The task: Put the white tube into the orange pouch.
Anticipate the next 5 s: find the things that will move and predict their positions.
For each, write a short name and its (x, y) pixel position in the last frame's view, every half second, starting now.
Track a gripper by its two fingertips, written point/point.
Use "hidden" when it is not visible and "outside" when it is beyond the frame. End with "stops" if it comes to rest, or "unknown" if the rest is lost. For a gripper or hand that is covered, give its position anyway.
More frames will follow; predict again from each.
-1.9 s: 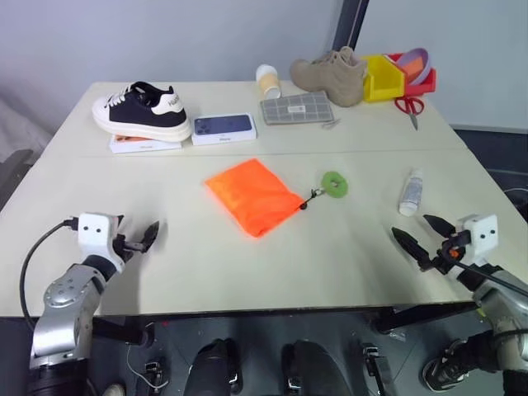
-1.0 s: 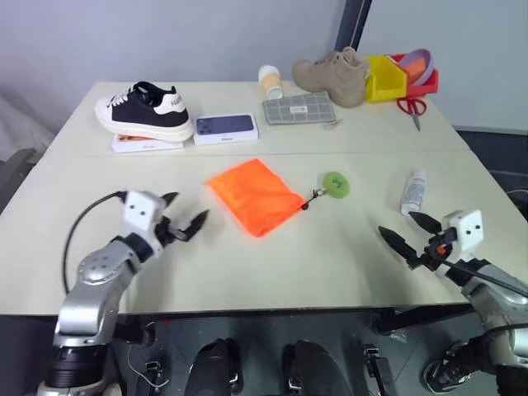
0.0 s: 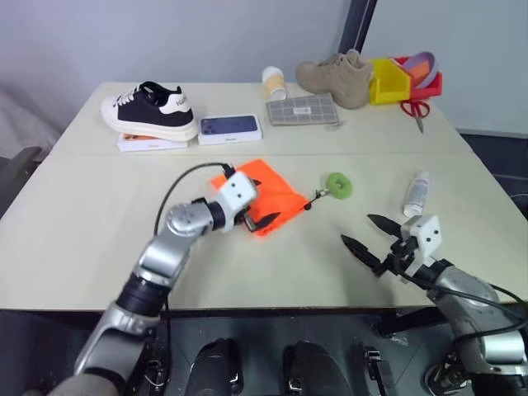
white tube: (416, 194) (416, 194) (416, 194) (416, 194) (416, 194) (416, 194) (416, 194) (416, 194) (416, 194) (387, 197) (340, 211)
left gripper: (262, 182)/(280, 213) (261, 189)/(273, 218) (270, 193)/(282, 218) (274, 199)/(285, 223) (272, 199)/(280, 220) (268, 198)/(274, 212) (264, 198)/(268, 204) (267, 196)/(269, 199) (271, 195)/(273, 197) stops
right gripper: (341, 234)/(367, 215) (323, 235)/(352, 215) (313, 229)/(342, 208) (309, 228)/(337, 207) (312, 226)/(341, 206) (329, 215)/(361, 199) (345, 204)/(382, 192) (382, 194)/(419, 189) (401, 196)/(423, 196) (380, 207)/(397, 205) (340, 225)/(357, 218)

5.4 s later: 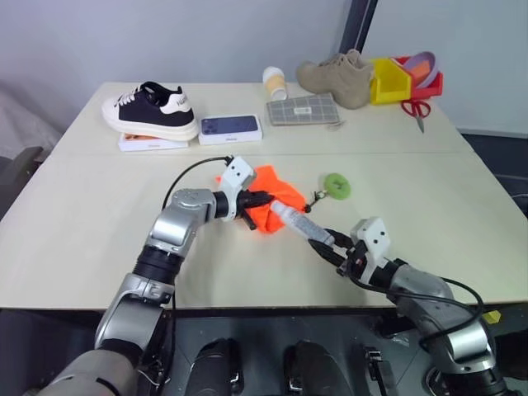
white tube: (302, 223) (285, 208) (269, 196) (264, 194) hidden hidden hidden hidden hidden hidden hidden
green ring charm: (336, 186) (336, 186) (336, 186) (336, 186) (336, 186) (335, 184) (335, 176) (329, 153) (312, 147) (301, 146) (302, 147)
left gripper: (273, 196)/(275, 198) (276, 194)/(277, 197) (277, 195)/(278, 197) (274, 197)/(276, 199) (271, 205)/(275, 214) (254, 193)/(264, 209) (240, 183)/(253, 199) (263, 173)/(280, 196) (282, 177)/(299, 199) (274, 172)/(296, 198) (270, 176)/(294, 205)
right gripper: (309, 239)/(324, 229) (288, 221)/(303, 211) (274, 211)/(287, 201) (274, 226)/(294, 206) (304, 213)/(330, 195) (329, 192)/(346, 184) (339, 181)/(345, 178) (337, 161)/(343, 159) (322, 155)/(330, 153) (311, 155)/(319, 153) (312, 156)/(320, 154)

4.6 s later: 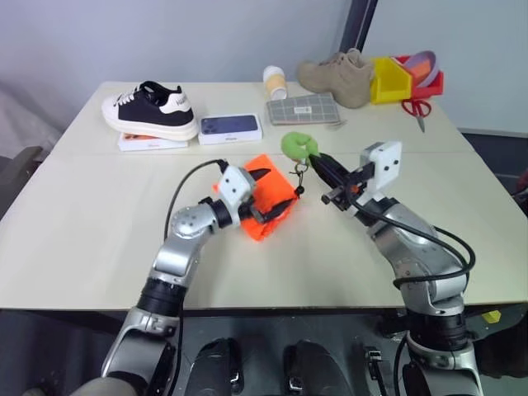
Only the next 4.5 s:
green ring charm: (299, 146) (302, 147) (305, 148) (315, 146) (318, 146) (317, 146) (320, 145) (341, 143) (347, 152) (318, 205)
left gripper: (271, 170)/(295, 198) (270, 177)/(294, 207) (268, 185)/(294, 215) (275, 179)/(300, 210) (294, 179)/(311, 199) (304, 180)/(315, 193) (305, 187)/(310, 193) (290, 201)/(295, 207) (285, 205)/(298, 225) (222, 182)/(246, 203)
right gripper: (309, 155)/(318, 153) (312, 156)/(321, 154) (315, 158)/(323, 156) (324, 156)/(332, 155) (327, 156)/(335, 155) (326, 157)/(334, 155) (329, 156)/(337, 154) (348, 153)/(356, 151) (351, 157)/(363, 155) (339, 205)/(370, 194)

